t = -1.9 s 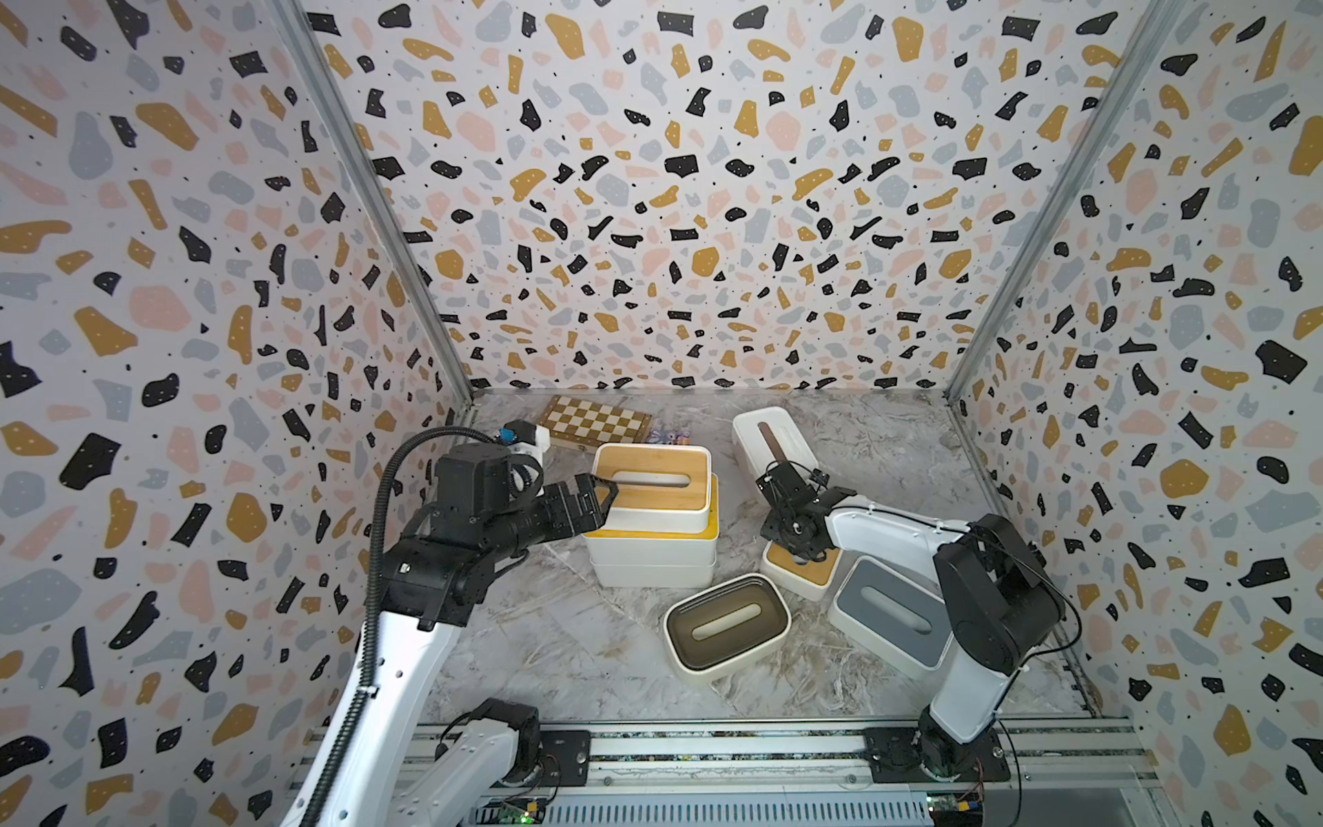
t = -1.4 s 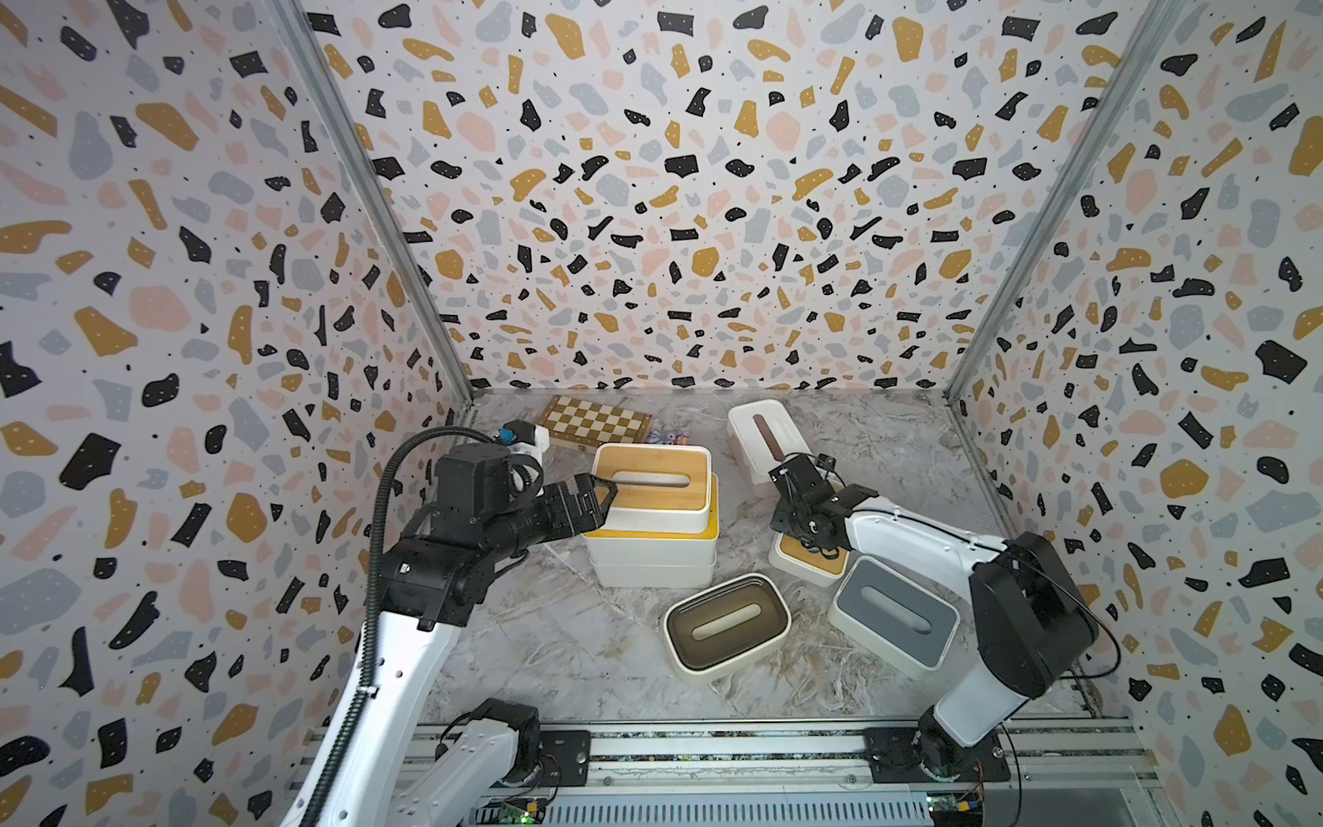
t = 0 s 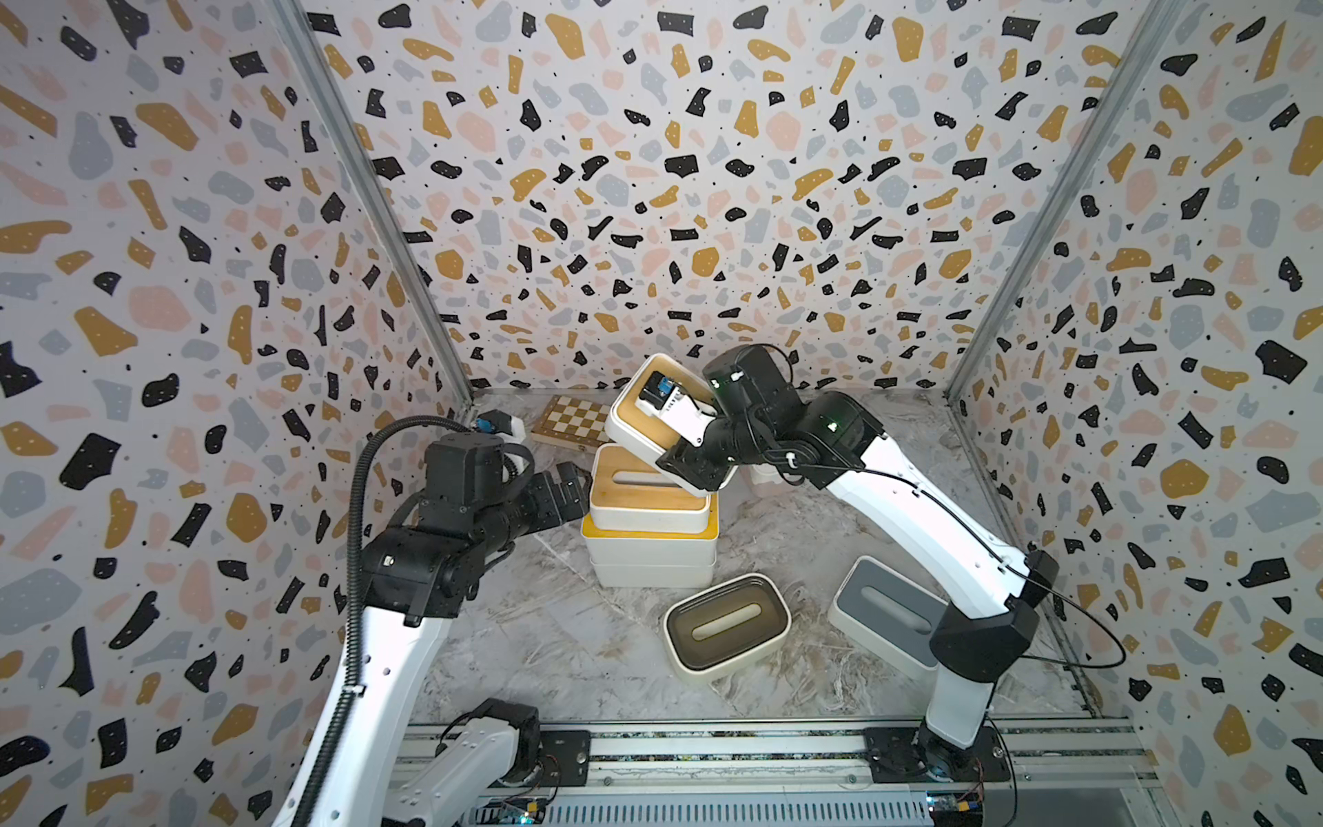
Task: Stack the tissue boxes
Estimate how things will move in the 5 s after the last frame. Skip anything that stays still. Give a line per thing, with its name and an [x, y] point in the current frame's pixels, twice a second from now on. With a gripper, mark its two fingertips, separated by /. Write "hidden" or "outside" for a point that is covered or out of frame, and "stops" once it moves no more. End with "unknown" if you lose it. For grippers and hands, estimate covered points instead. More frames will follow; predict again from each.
small white tissue box with wooden lid: [666, 416] [657, 434] [648, 452] [650, 457] [656, 455] [657, 453] [647, 457] stops
robot's left gripper: [531, 495]/[589, 478] [529, 495]/[588, 476] [526, 494]/[585, 475] [547, 466]/[601, 448] [589, 449]/[635, 434] [597, 459]/[640, 445] [585, 472]/[631, 456] stops
robot's right gripper: [659, 463]/[675, 435] [646, 482]/[658, 454] [631, 493]/[645, 457] [674, 437]/[715, 399] [704, 444]/[744, 446] [680, 449]/[718, 453] [666, 453]/[706, 455] [661, 459]/[702, 460] [661, 469]/[703, 470] stops

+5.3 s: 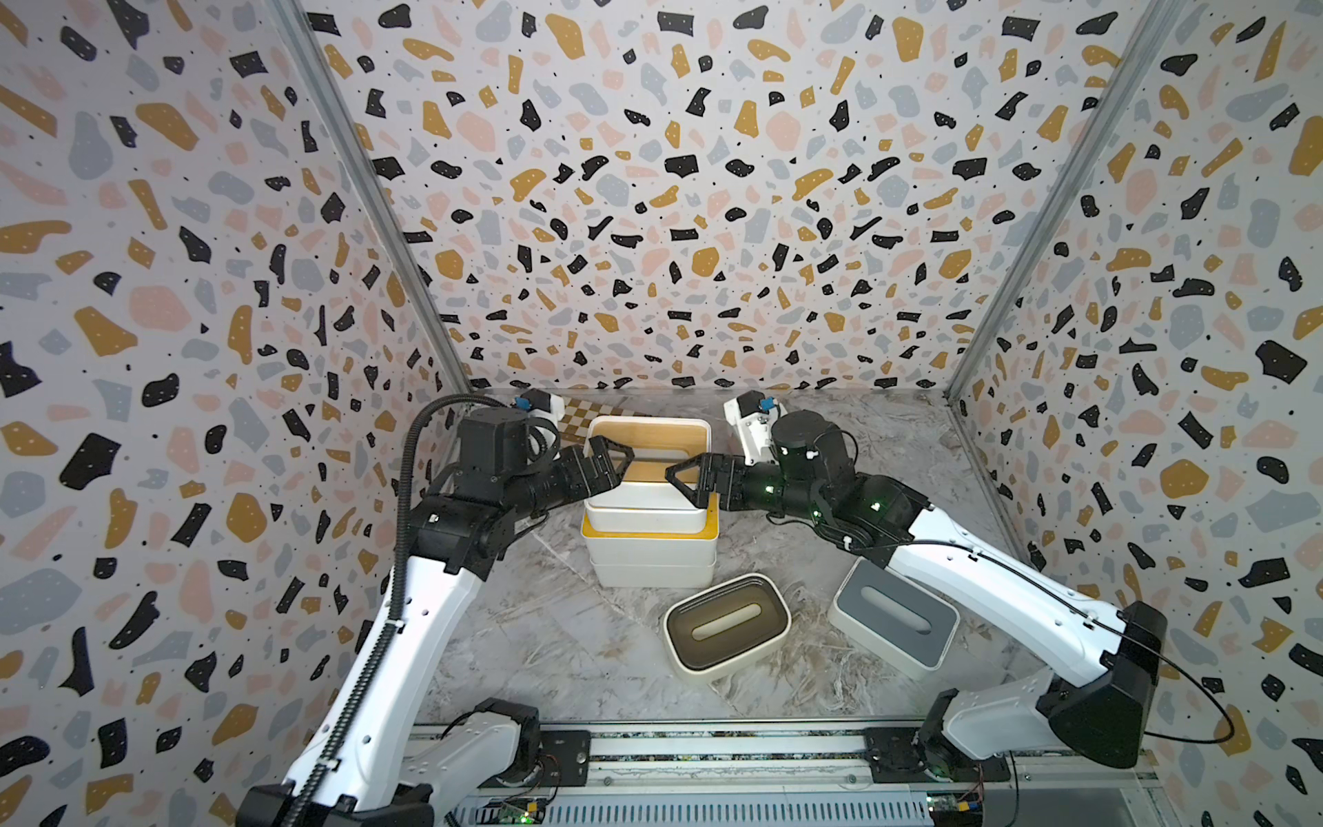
cream tissue box with dark brown lid: [728, 626] [728, 626] [728, 626] [728, 626] [728, 626] [724, 631] [713, 641] [697, 643] [703, 640] [716, 627] [734, 594]
robot's left gripper: [586, 472]/[632, 453] [567, 470]/[618, 452] [494, 537]/[556, 515] [557, 639]/[598, 610] [606, 641]/[646, 616] [646, 639]/[684, 619] [648, 648]/[690, 628] [638, 644]/[676, 623] [638, 642]/[674, 618] [656, 632]/[689, 609] [641, 612]/[680, 591]
robot's right gripper: [666, 474]/[707, 476] [691, 461]/[732, 464] [793, 491]/[836, 497] [768, 585]/[807, 583] [757, 587]/[790, 588] [740, 611]/[769, 609] [733, 627]/[762, 628] [731, 627]/[755, 639] [729, 620]/[752, 645] [733, 611]/[747, 630] [759, 577]/[770, 593]

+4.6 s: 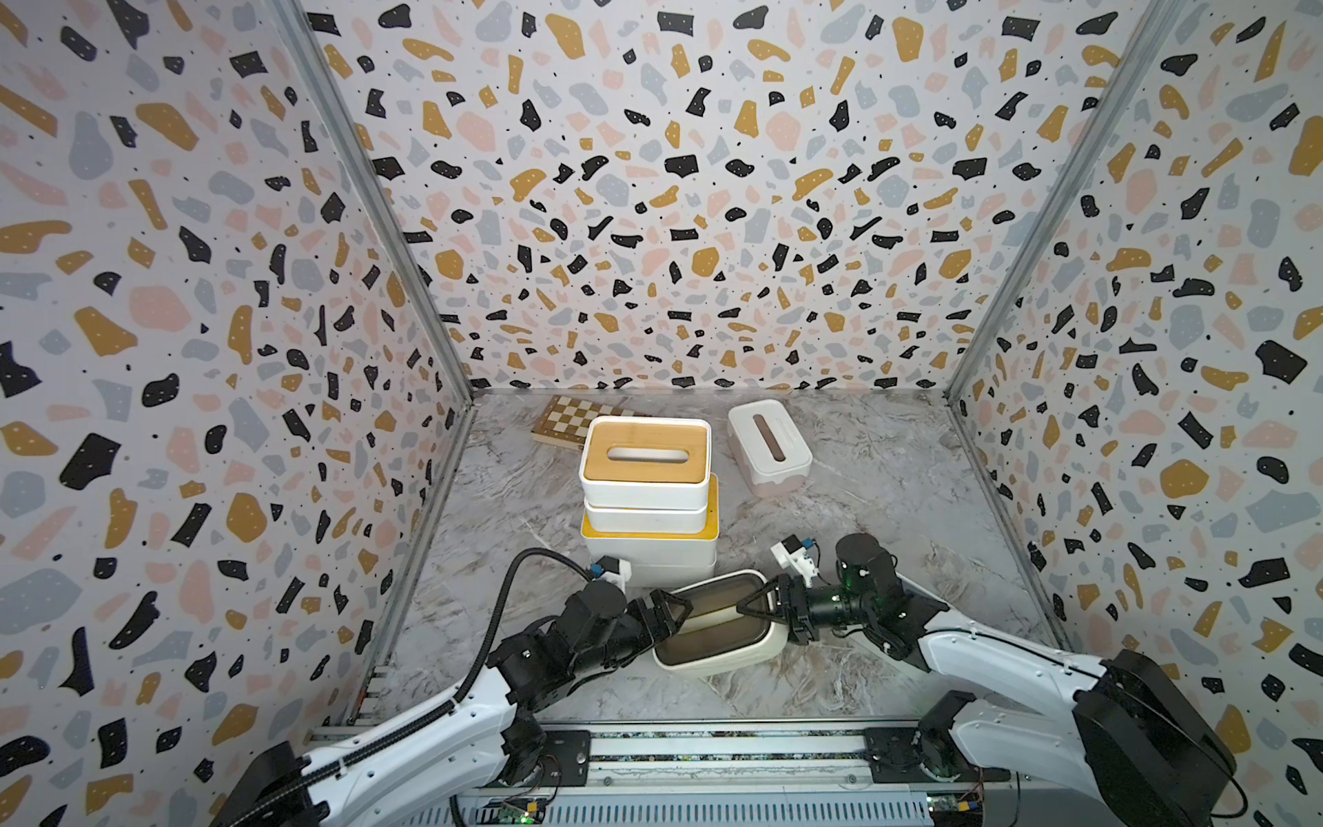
cream tissue box with dark brown lid: [719, 624] [738, 586] [757, 548] [735, 485] [677, 417] [645, 410] [646, 413] [650, 419] stops
robot's left gripper: [656, 630]/[690, 606] [630, 605]/[673, 585] [588, 569]/[644, 563] [531, 506]/[595, 503] [543, 440]/[616, 436] [521, 424]/[587, 407] [541, 437]/[598, 415] [552, 437]/[607, 414] [560, 440]/[612, 418] stops
robot's right gripper: [738, 607]/[751, 624] [767, 567]/[777, 584] [787, 539]/[789, 555] [794, 469]/[783, 484] [706, 397]/[706, 419] [664, 404]/[670, 429] [664, 406]/[672, 430] [668, 403]/[685, 432] [674, 398]/[696, 423] [694, 403]/[721, 424] [719, 389]/[750, 406]

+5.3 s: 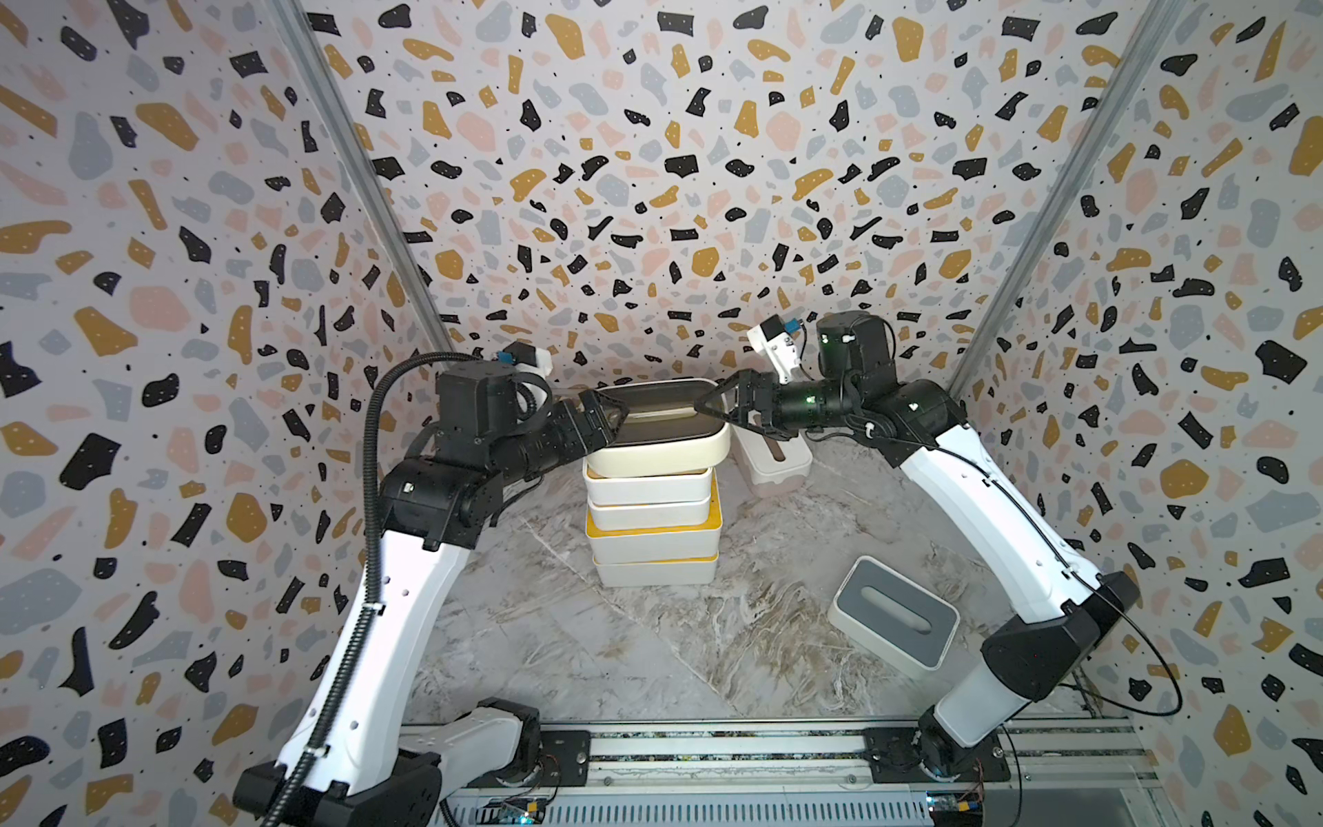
cream tissue box with dark brown lid: [657, 426] [654, 424] [643, 429] [646, 428] [647, 428] [647, 428] [645, 428] [647, 426] [640, 424] stops
robot's left gripper: [580, 430]/[625, 408] [583, 424]/[623, 398] [564, 426]/[610, 401] [573, 425]/[617, 400] [567, 426]/[616, 399] [571, 441]/[619, 414] [570, 440]/[618, 414] [580, 455]/[625, 427] stops
robot's right gripper: [697, 403]/[728, 416] [694, 401]/[725, 416] [678, 414]/[709, 427] [690, 404]/[719, 417] [704, 414]/[735, 428] [692, 431]/[720, 446] [693, 428]/[719, 444] [706, 438]/[731, 455] [687, 441]/[710, 459] stops

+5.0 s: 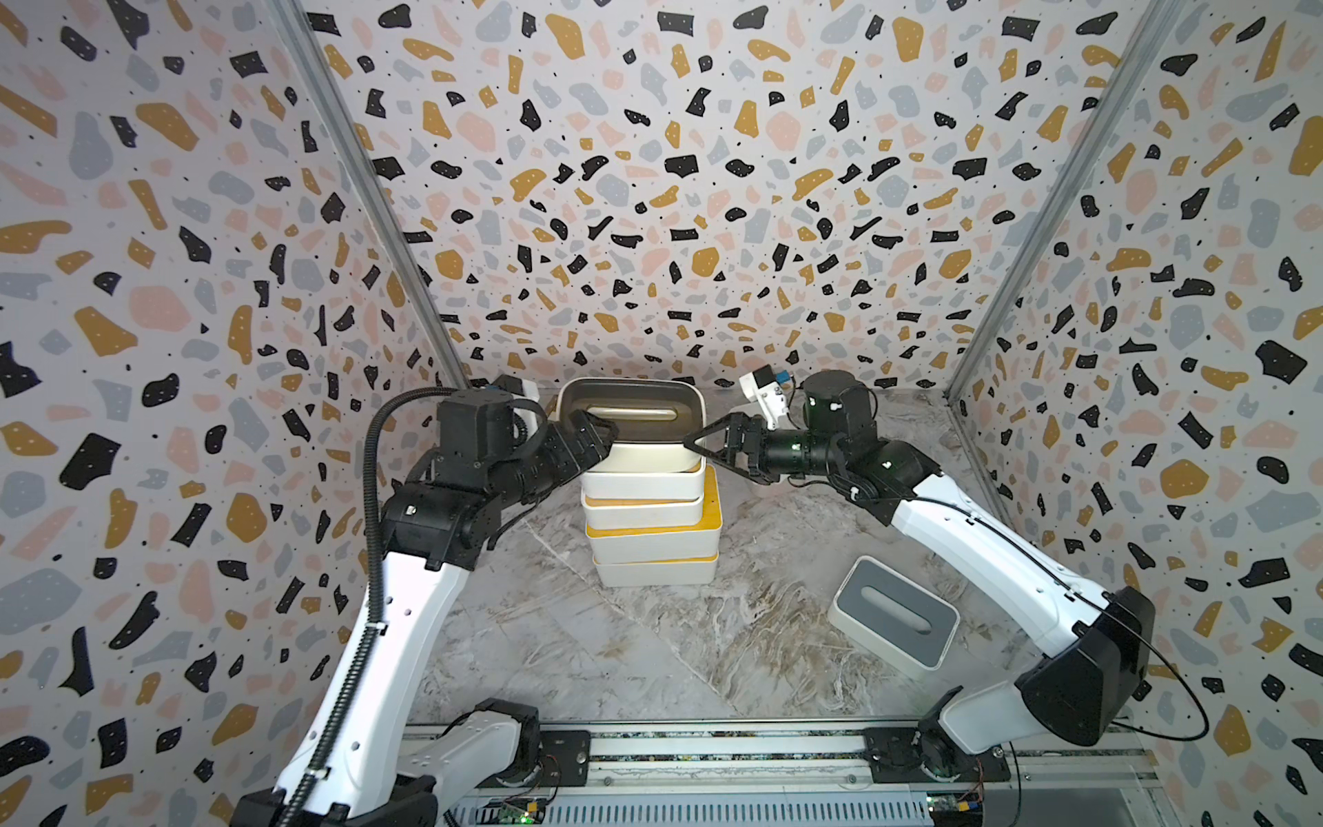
robot's left gripper: [571, 459]/[615, 429] [552, 457]/[602, 428] [554, 443]/[603, 415] [556, 442]/[604, 412] [566, 436]/[611, 404] [576, 433]/[619, 403] [538, 422]/[591, 396] [556, 412]/[609, 388] [566, 405]/[616, 383] [561, 409]/[611, 386] [560, 415]/[607, 389]
robot's right gripper: [686, 442]/[712, 458] [695, 430]/[723, 443] [674, 415]/[704, 426] [665, 402]/[695, 413] [672, 402]/[702, 415] [678, 410]/[705, 424] [691, 399]/[721, 412] [680, 405]/[711, 419] [673, 405]/[705, 421] [670, 398]/[702, 414] [669, 394]/[701, 409]

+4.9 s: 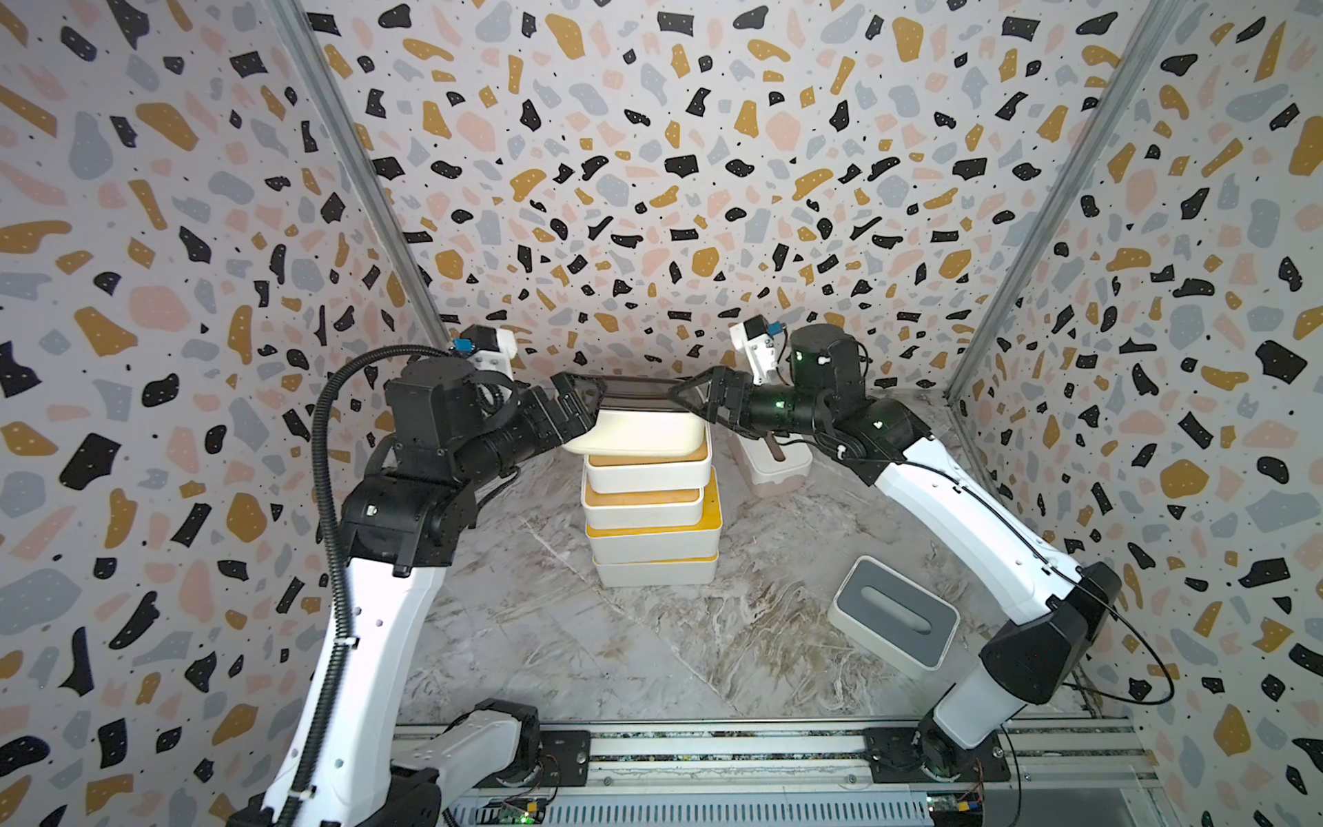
robot's left gripper: [558, 409]/[606, 384] [571, 432]/[614, 404] [578, 433]/[621, 407] [569, 432]/[614, 407] [543, 437]/[593, 410] [531, 452]/[576, 419] [538, 459]/[573, 422] [534, 440]/[569, 405] [527, 458]/[565, 424] [503, 486]/[551, 453] [524, 532]/[565, 506]
robot's right gripper: [667, 395]/[699, 410] [678, 390]/[712, 405] [693, 397]/[725, 413] [718, 405]/[744, 424] [750, 419]/[773, 445] [735, 435]/[760, 460] [716, 443]/[743, 464] [709, 448]/[736, 468] [710, 445]/[737, 463] [730, 426]/[757, 435] [687, 431]/[710, 426]

